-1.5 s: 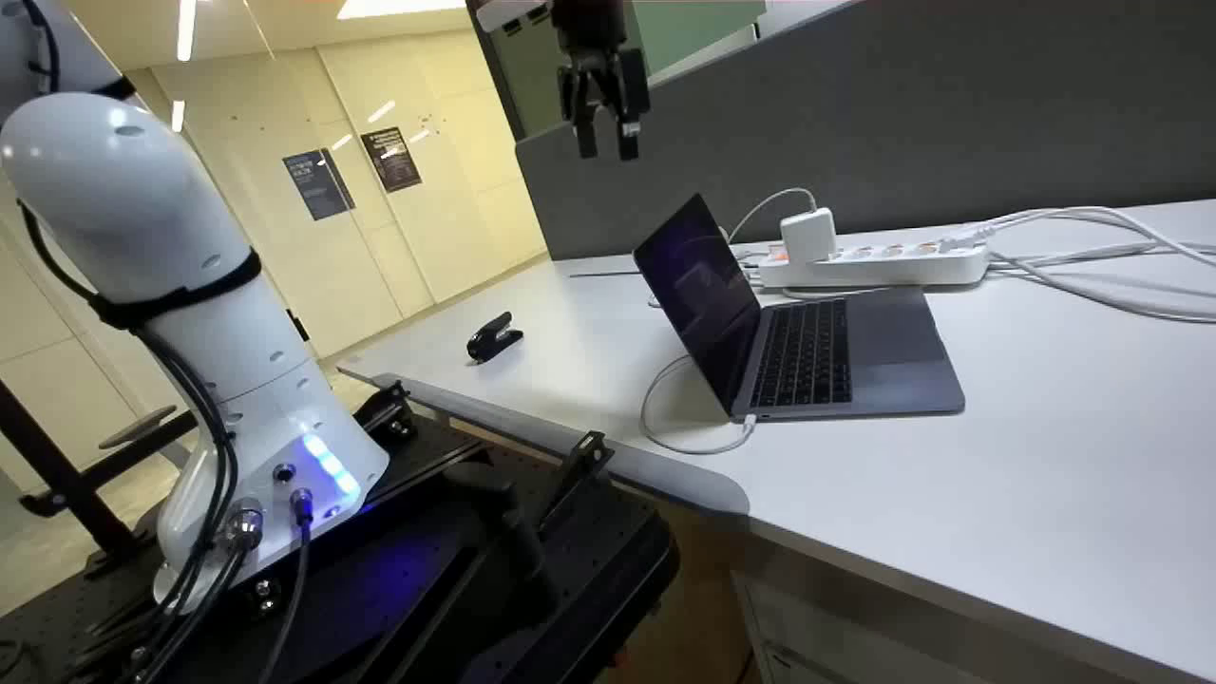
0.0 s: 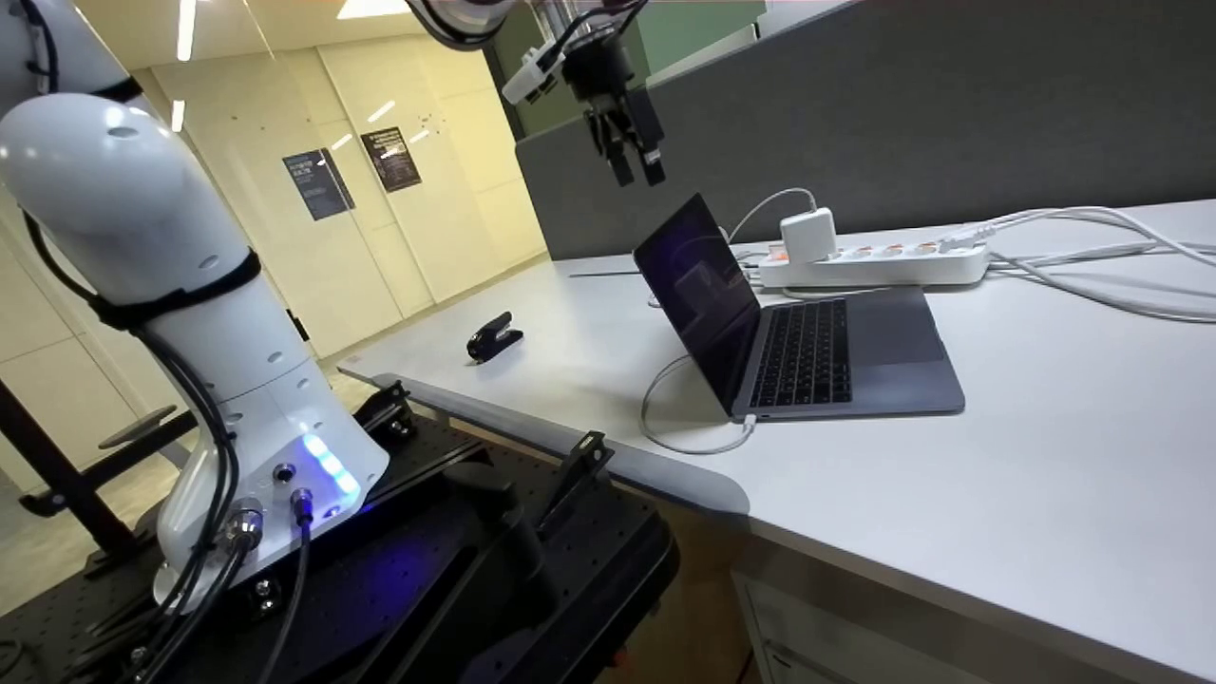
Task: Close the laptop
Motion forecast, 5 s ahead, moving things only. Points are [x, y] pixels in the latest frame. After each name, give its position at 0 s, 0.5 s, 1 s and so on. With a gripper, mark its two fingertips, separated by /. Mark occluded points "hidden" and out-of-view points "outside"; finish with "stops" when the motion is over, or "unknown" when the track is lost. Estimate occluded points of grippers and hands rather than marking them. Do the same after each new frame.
gray laptop: [788, 331] [788, 331] [788, 331] [792, 329] [811, 330] [835, 335] [843, 336] [847, 342] stops
black robot gripper: [625, 184]/[657, 182] [625, 216]/[650, 218] [632, 231]/[651, 230] [647, 235]/[660, 233] [692, 231]/[701, 231] [759, 229]/[767, 229] [846, 256]/[857, 259] [894, 293]/[905, 298] [914, 306]/[925, 312] [918, 315]/[929, 321] [910, 326]/[921, 332]

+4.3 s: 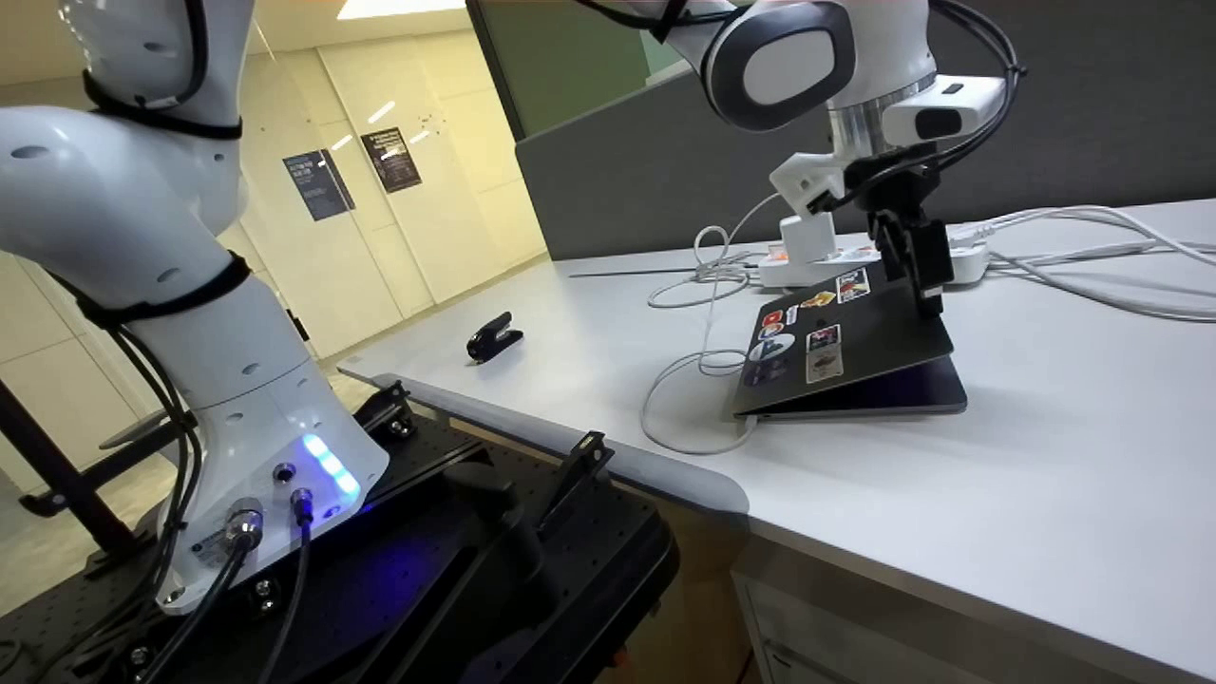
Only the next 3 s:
black robot gripper: [921, 310]/[933, 315] [914, 321]/[925, 326] [906, 332]/[917, 337] [899, 343]/[910, 349] [897, 359]/[908, 366] [883, 347]/[893, 352] [849, 321]/[859, 325]

